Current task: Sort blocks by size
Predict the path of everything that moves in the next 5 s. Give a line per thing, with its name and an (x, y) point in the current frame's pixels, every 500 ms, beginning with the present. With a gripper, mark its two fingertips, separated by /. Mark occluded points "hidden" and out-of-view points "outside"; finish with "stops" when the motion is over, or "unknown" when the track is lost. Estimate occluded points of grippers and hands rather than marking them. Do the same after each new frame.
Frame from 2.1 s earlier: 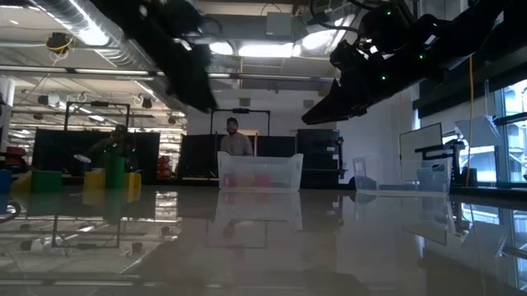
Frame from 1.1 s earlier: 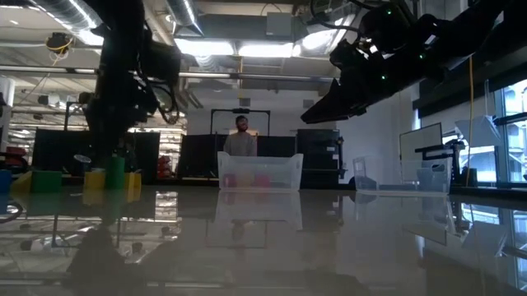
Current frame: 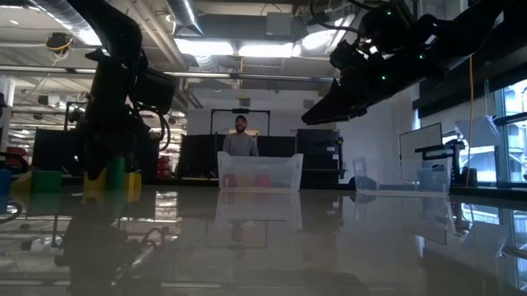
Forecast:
yellow cube: (95, 180) (96, 181) (93, 181) (90, 182) (90, 182) (112, 176) (163, 163) (215, 149) (243, 158) (239, 182) (239, 182)
robot's left gripper: (84, 168)/(92, 177) (95, 171)/(102, 179) (93, 171)/(97, 177) (88, 155)/(92, 160) (87, 187)/(93, 190) (110, 181)/(112, 182) (218, 126)/(223, 123) (243, 138)/(249, 138) (243, 144)/(252, 144) (214, 122)/(222, 120) (159, 124)/(169, 129)
robot's right gripper: (303, 120)/(306, 123) (303, 120)/(306, 124) (303, 120)/(306, 124) (303, 120)/(306, 123) (303, 120)/(306, 124) (303, 121)/(306, 123) (303, 121)/(307, 124) (301, 117)/(305, 118) (297, 109)/(302, 110) stops

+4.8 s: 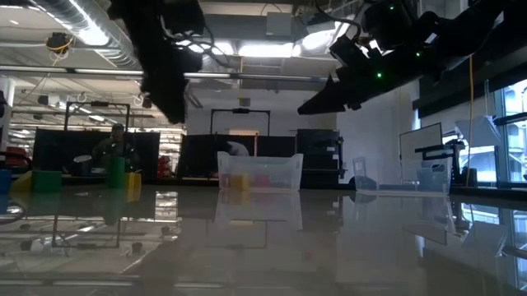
yellow block: (126, 181) (126, 181) (126, 181) (126, 181) (150, 182) (165, 183) (165, 183) (165, 183) (165, 183) (179, 169) (220, 130)
robot's left gripper: (174, 123)/(181, 122) (139, 136)/(153, 140) (134, 166)/(144, 167) (120, 172)/(130, 174) (145, 174)/(153, 174) (167, 155)/(173, 154) (178, 149)/(185, 148) (159, 162)/(176, 161) (156, 186)/(173, 190) (170, 182)/(176, 184) (225, 121)/(232, 119)

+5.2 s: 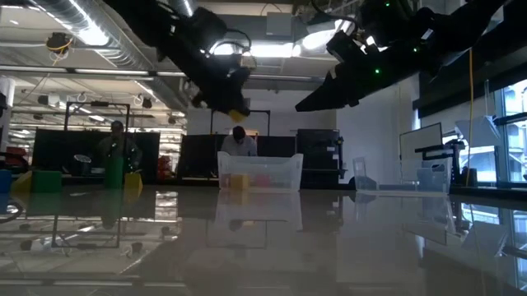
yellow block: (236, 114) (243, 127) (260, 155) (282, 181) (290, 182) stops
green cube: (46, 182) (46, 182) (46, 182) (46, 182) (46, 182) (46, 182) (46, 182) (46, 182) (46, 182) (55, 176) (109, 148)
robot's left gripper: (241, 115)/(248, 113) (246, 130)/(253, 128) (248, 128)/(258, 124) (246, 111)/(252, 107) (170, 74)/(169, 59) (83, 114)/(93, 112) (57, 144)/(68, 150) (47, 165)/(58, 173) (40, 184)/(50, 190) (41, 186)/(44, 189) (113, 152)/(115, 152)

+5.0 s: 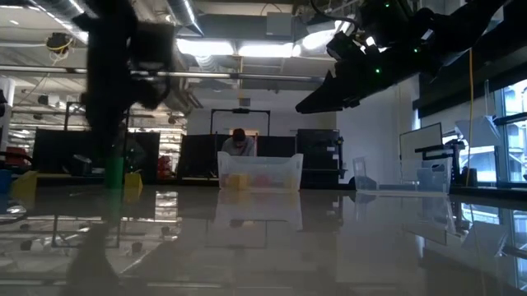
green cube: (102, 151) (204, 108) (224, 118) (239, 132) (251, 154) (254, 179) stops
robot's left gripper: (105, 156)/(106, 156) (208, 110)/(213, 108) (246, 123)/(252, 123) (251, 139)/(258, 140) (246, 144)/(255, 144) (219, 89)/(226, 87) (168, 66)/(173, 54) (105, 79)/(111, 66) (56, 126)/(55, 126) (38, 151)/(13, 160) (26, 168)/outside
robot's right gripper: (297, 109)/(301, 112) (297, 109)/(301, 112) (296, 108)/(300, 110) (296, 108)/(300, 110) (296, 107)/(300, 110) (297, 110)/(301, 112) (321, 64)/(317, 75) (325, 57)/(319, 69) (323, 62)/(318, 72) stops

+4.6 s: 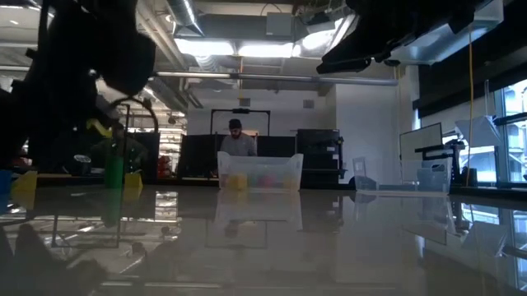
blue block: (2, 182) (2, 182) (3, 182) (44, 169) (146, 132) (240, 104) (245, 132) (251, 159) (257, 178) stops
robot's left gripper: (31, 157)/(1, 165) (12, 172)/outside outside (16, 178)/(0, 181) (148, 137)/(143, 139) (239, 106)/(241, 108) (249, 129)/(254, 131) (249, 130)/(258, 134) (209, 80)/(215, 81) (145, 88)/(157, 88) (116, 132)/(129, 135)
robot's right gripper: (323, 62)/(318, 72) (323, 62)/(318, 71) (323, 61)/(318, 71) (323, 61)/(318, 71) (323, 61)/(318, 71) (317, 81)/(314, 87) (306, 111)/(305, 110) (303, 106)/(302, 106) stops

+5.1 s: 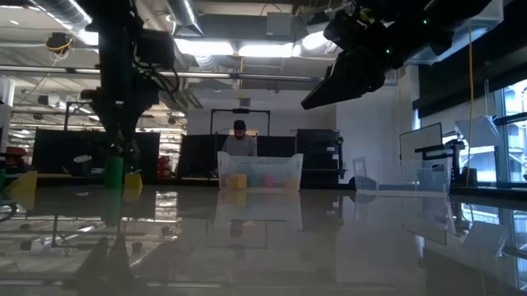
tall green cylinder: (114, 173) (114, 173) (114, 173) (114, 173) (118, 172) (129, 169) (132, 169) (132, 170) stops
robot's left gripper: (113, 137)/(127, 141) (113, 156)/(126, 158) (108, 167)/(122, 170) (111, 167)/(120, 169) (116, 167)/(123, 168) (129, 164)/(135, 164) (133, 164)/(136, 164) (129, 168)/(132, 168) (137, 157)/(141, 157) (106, 138)/(112, 138) (47, 156)/(55, 161)

